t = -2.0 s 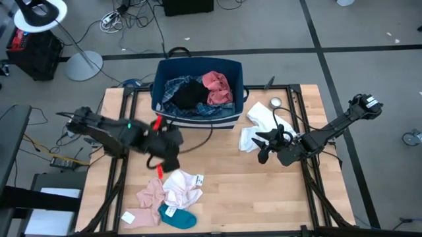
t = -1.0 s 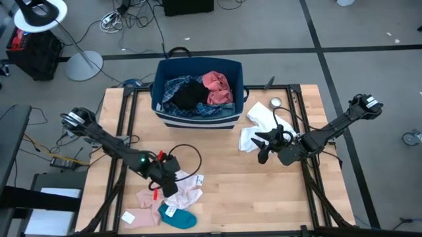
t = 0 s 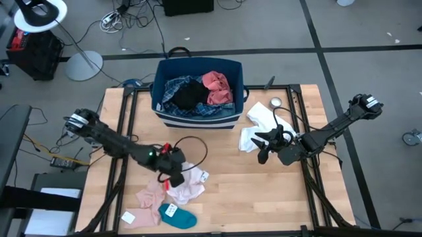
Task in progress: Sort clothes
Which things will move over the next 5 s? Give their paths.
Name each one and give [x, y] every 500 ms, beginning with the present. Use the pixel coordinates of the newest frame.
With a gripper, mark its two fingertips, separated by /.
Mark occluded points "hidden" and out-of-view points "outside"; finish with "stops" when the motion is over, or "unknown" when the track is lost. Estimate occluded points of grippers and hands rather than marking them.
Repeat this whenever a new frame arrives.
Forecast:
pale pink cloth: [185, 184] [200, 161] [211, 124] [204, 98] [205, 93] [210, 103] [208, 106] stops
robot's left gripper: [183, 167]/[183, 167] [201, 144]/[201, 144] [206, 99]/[206, 99] [189, 49]/[189, 50] [199, 70]/[199, 70] [207, 102]/[207, 102] [208, 108]/[208, 109] [207, 103]/[208, 106] [203, 100]/[204, 104] [186, 107]/[187, 111] [176, 134]/[178, 138]

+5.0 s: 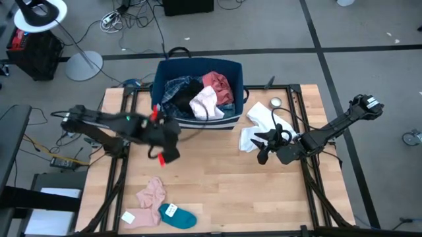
crumpled pink sock: [150, 193] [150, 193] [150, 192] [150, 191] [150, 188] [153, 177] [162, 156] [173, 132] [185, 108] [192, 93] [193, 93]
robot's left gripper: [176, 134]/[178, 138] [171, 169]/[173, 173] [156, 184]/[159, 187] [153, 183]/[155, 185] [154, 186]/[154, 186] [151, 175]/[151, 175] [167, 149]/[167, 149] [179, 104]/[179, 104] [189, 76]/[190, 78] [193, 82]/[196, 87] [185, 89]/[188, 94]

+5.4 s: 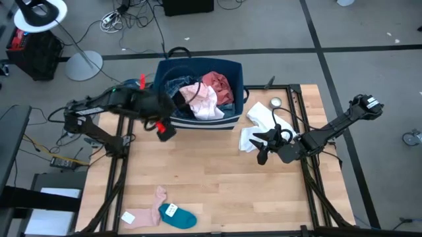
pink sock with tag: [146, 212] [146, 212] [146, 212] [146, 212] [146, 212] [145, 211] [145, 187] [155, 147] [171, 128] [186, 109] [197, 99]
robot's left gripper: [170, 114]/[172, 119] [158, 141]/[160, 146] [158, 173]/[161, 178] [160, 188]/[163, 192] [159, 190]/[162, 194] [158, 192]/[158, 192] [156, 170]/[156, 170] [156, 131]/[156, 131] [162, 86]/[162, 86] [178, 61]/[178, 61] [202, 86]/[202, 86]

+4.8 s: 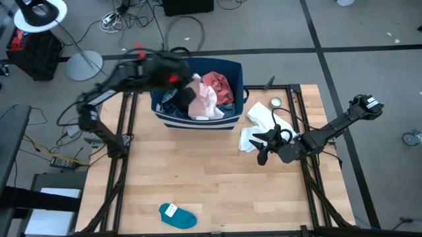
pink sock with tag: [196, 98] [198, 101] [199, 103] [201, 106] stops
robot's left gripper: [193, 79]/[193, 79] [212, 94]/[212, 94] [213, 101]/[213, 101] [214, 96]/[216, 98] [210, 98]/[212, 101] [190, 109]/[191, 113] [181, 145]/[182, 149] [175, 182]/[176, 185] [166, 196]/[168, 198] [163, 205]/[166, 207] [161, 208]/[164, 210]

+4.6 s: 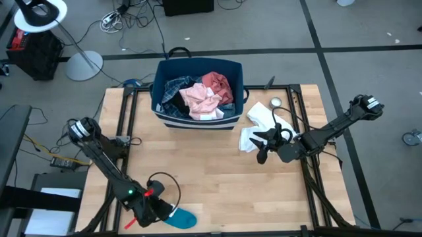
teal sock: [177, 217] [177, 217] [177, 213] [183, 178] [192, 132] [187, 94] [197, 94] [201, 95] stops
robot's left gripper: [163, 207]/[165, 208] [161, 208]/[163, 210] [166, 201]/[166, 201] [176, 174]/[176, 174] [181, 126]/[181, 126] [181, 85]/[181, 85] [200, 96]/[200, 96] [209, 98]/[211, 100] [203, 98]/[205, 100] [184, 107]/[186, 111] [185, 139]/[185, 143]

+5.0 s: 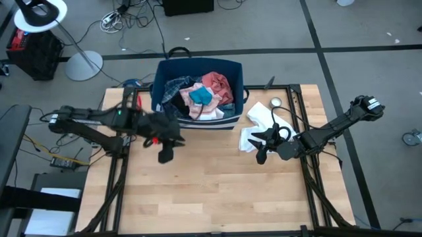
white cloth: [266, 130] [266, 130] [266, 130] [266, 130] [266, 130] [266, 130] [266, 130] [265, 130] [259, 129] [252, 119] [246, 99]
robot's left gripper: [185, 139]/[185, 143] [175, 145]/[175, 149] [169, 145]/[168, 149] [167, 140]/[167, 144] [168, 143]/[167, 146] [168, 140]/[168, 143] stops
robot's right gripper: [248, 139]/[251, 134] [248, 140]/[251, 134] [248, 141]/[251, 136] [247, 143]/[250, 139] [247, 143]/[250, 138] [247, 141]/[250, 136] [254, 135]/[258, 132] [262, 139]/[268, 132] [257, 138]/[257, 137] [254, 121]/[254, 120] [253, 90]/[254, 90]

